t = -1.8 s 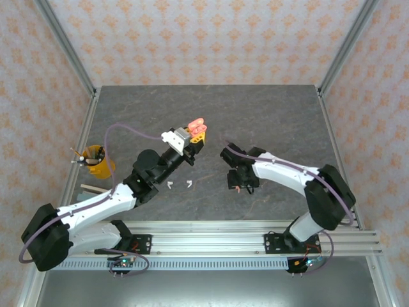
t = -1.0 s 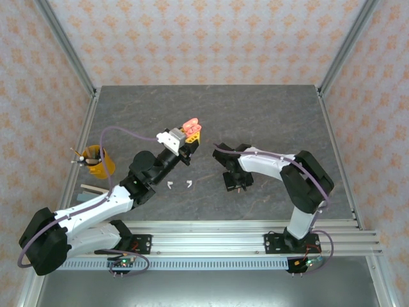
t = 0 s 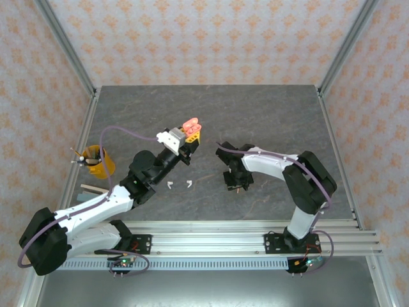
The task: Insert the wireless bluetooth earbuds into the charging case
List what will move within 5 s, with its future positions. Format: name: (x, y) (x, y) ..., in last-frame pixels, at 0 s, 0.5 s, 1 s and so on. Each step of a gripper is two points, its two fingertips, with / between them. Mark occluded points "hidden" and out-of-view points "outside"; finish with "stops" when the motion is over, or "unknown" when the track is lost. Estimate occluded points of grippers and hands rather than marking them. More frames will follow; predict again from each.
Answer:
pink charging case: (192, 126) (193, 125) (196, 124) (208, 119) (212, 115) (215, 111) (215, 110) stops
robot's left gripper: (193, 128)/(198, 131) (195, 127)/(199, 130) (197, 126)/(202, 130) (210, 121)/(214, 125) (217, 115)/(222, 119) (218, 113)/(222, 117) stops
robot's right gripper: (234, 188)/(240, 187) (238, 186)/(243, 185) (238, 144)/(244, 144) (234, 100)/(240, 98) (224, 97)/(230, 95) (222, 104)/(227, 102) (222, 104)/(227, 102) (221, 106)/(226, 105) (220, 108)/(225, 106) (220, 111)/(227, 107) (219, 111)/(233, 105)

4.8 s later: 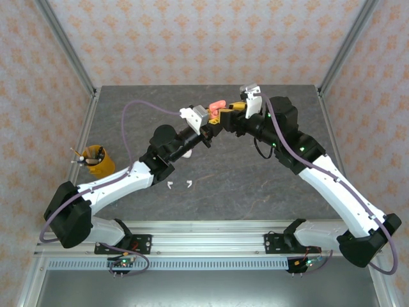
pink charging case: (218, 108) (219, 111) (220, 114) (223, 115) (226, 116) (233, 125) (240, 136) (245, 145) stops
robot's left gripper: (220, 111)/(224, 115) (220, 111)/(224, 115) (221, 116)/(225, 120) (222, 118)/(226, 122) (224, 117)/(228, 120) (245, 128)/(249, 129) (243, 145)/(247, 144) (231, 145)/(247, 143) (175, 112)/(196, 106) (123, 128)/(142, 114) (121, 134)/(138, 119)
robot's right gripper: (220, 111)/(230, 107) (221, 102)/(238, 96) (223, 82)/(237, 82) (217, 102)/(225, 102) (245, 111)/(256, 113) (261, 138)/(271, 143) (263, 138)/(274, 144) (262, 136)/(275, 144) (226, 138)/(242, 146) (180, 141)/(201, 146) (176, 146)/(196, 149)

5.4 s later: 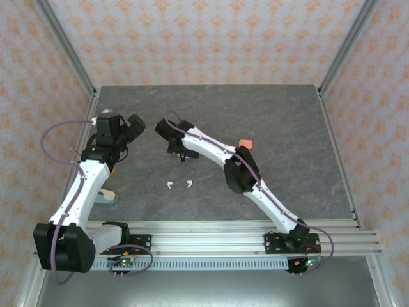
white charging case: (185, 153) hidden (227, 176) (234, 179) (234, 180) (232, 180) (231, 179) (229, 167) (227, 154) (225, 146) (224, 144)
robot's left gripper: (120, 137)/(137, 122) (123, 137)/(140, 122) (146, 139)/(164, 128) (173, 139)/(193, 132) (175, 136)/(196, 128) (177, 135)/(197, 128) (177, 137)/(198, 130) (178, 142)/(198, 135) (179, 152)/(198, 147) (188, 154)/(203, 149) (207, 153)/(219, 151)
robot's right gripper: (177, 150)/(194, 153) (187, 156)/(198, 158) (219, 171)/(231, 171) (229, 178)/(242, 178) (228, 177)/(243, 179) (226, 178)/(242, 180) (227, 178)/(241, 181) (228, 177)/(241, 180) (226, 159)/(237, 164) (223, 143)/(232, 150) (221, 140)/(229, 148)

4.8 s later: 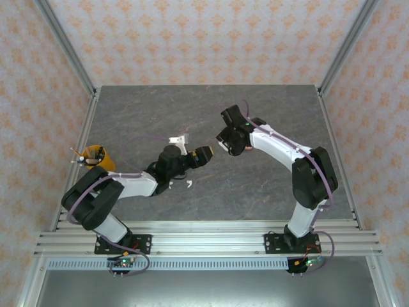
white charging case: (224, 145) (224, 143) (223, 141) (222, 139) (222, 140) (212, 133) (212, 136) (213, 137) (214, 136) (216, 134) (217, 134)
robot's left gripper: (198, 153)/(211, 149) (214, 149)/(224, 146) (219, 144)/(227, 142) (221, 143)/(225, 141) (222, 142)/(225, 141) (207, 130)/(209, 129) (211, 139)/(213, 140) (212, 138)/(214, 139) (212, 137)/(214, 137) (215, 134)/(216, 134) (215, 134)/(217, 135)
robot's right gripper: (222, 140)/(230, 149) (220, 139)/(228, 148) (219, 137)/(227, 146) (219, 137)/(227, 147) (222, 128)/(232, 143) (232, 134)/(244, 144) (222, 134)/(231, 139) (218, 138)/(227, 142) (228, 138)/(236, 143) (224, 140)/(229, 143) (225, 138)/(229, 140)

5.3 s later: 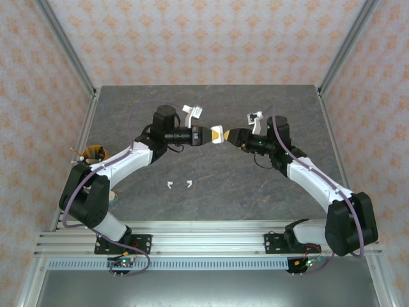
white charging case: (217, 134) (218, 134) (219, 133) (220, 133) (219, 131) (219, 131) (220, 138) (218, 144) (213, 149) (212, 148) (209, 146)
robot's left gripper: (216, 135)/(218, 135) (218, 135)/(219, 135) (218, 134)/(220, 134) (219, 133)/(220, 133) (219, 133)/(221, 133) (218, 133)/(223, 133) (206, 125)/(216, 129) (207, 144)/(214, 147) (209, 151)/(212, 152) stops
robot's right gripper: (225, 136)/(229, 138) (224, 135)/(228, 137) (224, 134)/(226, 136) (224, 137)/(227, 138) (223, 135)/(225, 136) (224, 133)/(224, 133) (228, 138)/(229, 138) (224, 149)/(224, 149) (220, 150)/(220, 150) stops

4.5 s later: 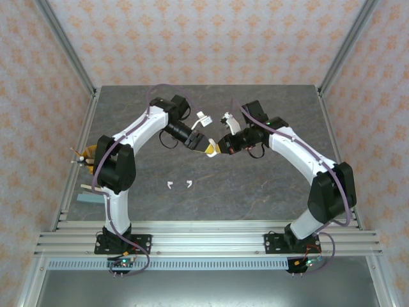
white charging case: (212, 148) (209, 146) (207, 143) (176, 134) (145, 124) (119, 121) (109, 122) (107, 124) stops
robot's left gripper: (210, 152)/(213, 152) (211, 153)/(212, 153) (206, 148)/(208, 148) (185, 125)/(189, 127) (151, 123)/(157, 123) (115, 123)/(120, 121) (112, 126)/(116, 123) stops
robot's right gripper: (218, 149)/(218, 149) (218, 149)/(218, 149) (223, 143)/(234, 141) (221, 161)/(234, 164) (182, 170)/(196, 171) (169, 180)/(183, 179) (166, 181)/(178, 180) (166, 183)/(176, 182) stops

